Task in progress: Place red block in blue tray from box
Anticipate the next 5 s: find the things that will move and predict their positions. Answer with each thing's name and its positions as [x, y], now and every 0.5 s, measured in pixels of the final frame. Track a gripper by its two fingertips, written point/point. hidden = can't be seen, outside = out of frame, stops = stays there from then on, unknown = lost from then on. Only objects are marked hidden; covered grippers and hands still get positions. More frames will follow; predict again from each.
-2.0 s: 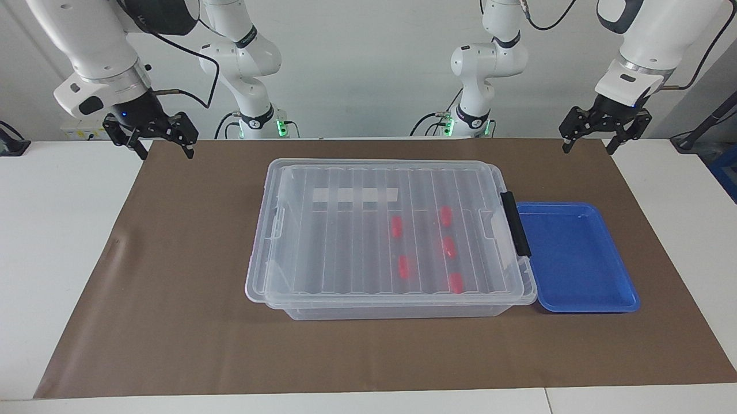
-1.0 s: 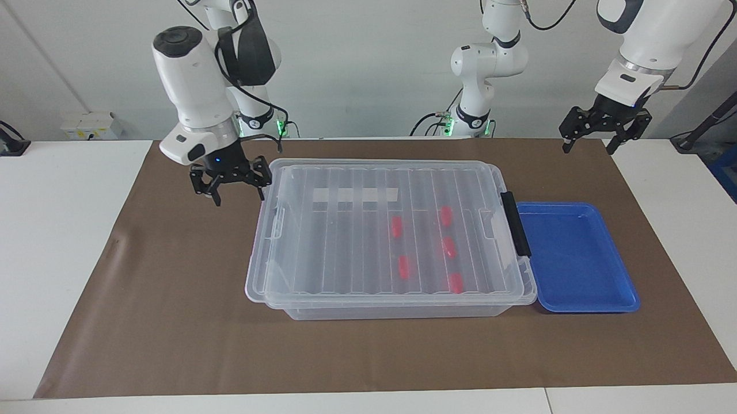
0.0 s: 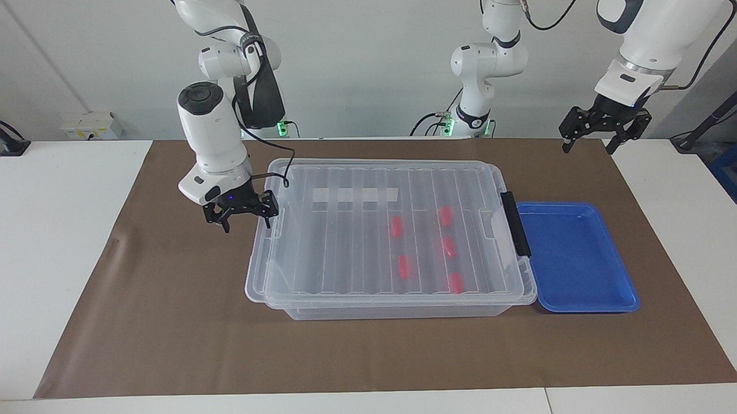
clear plastic lid: [385, 228] [372, 229] [362, 229] [340, 229] [330, 229] [319, 229] [313, 229] [307, 228] stops
robot's left gripper: [569, 150]/[610, 151] [568, 149]/[609, 150] [564, 148]/[605, 150] [547, 150]/[586, 149] [543, 150]/[583, 148] [539, 150]/[577, 147] [528, 154]/[563, 147] [498, 174]/[530, 165] [453, 211]/[485, 200] [452, 236]/[481, 225] [442, 249]/[470, 240]
robot's right gripper: [226, 230]/[264, 227] [214, 232]/[253, 229] [194, 232]/[234, 232] [181, 231]/[221, 232] [168, 230]/[208, 232] [160, 229]/[201, 232] [153, 228]/[195, 231] [147, 227]/[189, 230] [144, 219]/[186, 223] [146, 183]/[188, 187] [143, 160]/[186, 164]

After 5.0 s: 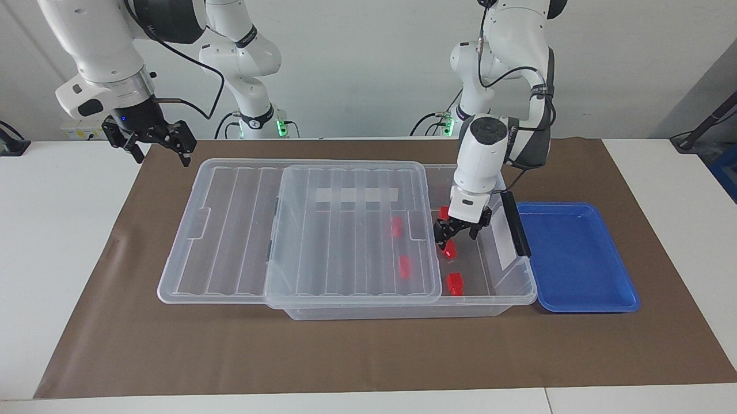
clear plastic lid: [305, 228] [305, 228] [305, 228] [305, 228] [305, 228] [305, 228] [305, 228] [305, 228] [305, 228] [324, 227] [351, 227]
red block: [448, 247] [448, 247] [448, 247] [454, 248] [463, 243] [476, 226] [521, 214] [575, 224] [573, 237] [579, 240] [567, 244]
robot's left gripper: [442, 249]/[470, 240] [437, 251]/[464, 243] [436, 252]/[459, 245] [445, 252]/[455, 249] [454, 247]/[465, 243] [464, 232]/[475, 227] [509, 210]/[521, 206] [577, 218]/[591, 217] [561, 240]/[574, 239] [574, 241]/[585, 240] [561, 245]/[572, 244]
robot's right gripper: [143, 160]/[186, 164] [150, 153]/[193, 155] [152, 150]/[194, 152] [151, 150]/[193, 152] [151, 150]/[193, 152] [153, 163]/[189, 163] [167, 198]/[170, 198] [160, 225]/[161, 225] [175, 232]/[175, 232] [194, 233]/[194, 233] [222, 231]/[223, 231]

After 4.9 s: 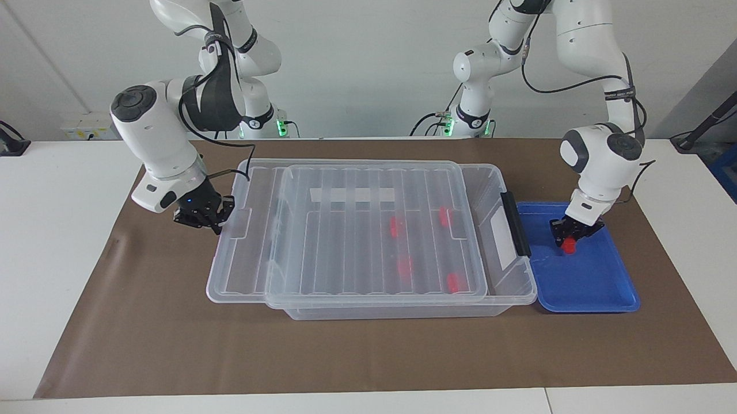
clear plastic lid: [349, 227] [364, 227] [375, 227] [381, 227] stops
robot's left gripper: [562, 245]/[573, 245] [555, 246]/[566, 245] [548, 244]/[575, 243] [563, 226]/[598, 225] [571, 182]/[609, 181] [563, 170]/[602, 169] [556, 167]/[595, 166] [558, 158]/[598, 157] [559, 155]/[599, 154] [557, 152]/[597, 151] [554, 151]/[595, 151]
robot's right gripper: [219, 232]/[220, 232] [240, 229]/[241, 229] [248, 229]/[249, 229] [257, 229]/[258, 229] [258, 229]/[258, 229] [227, 224]/[231, 223] [181, 181]/[218, 181] [158, 150]/[200, 152] stops

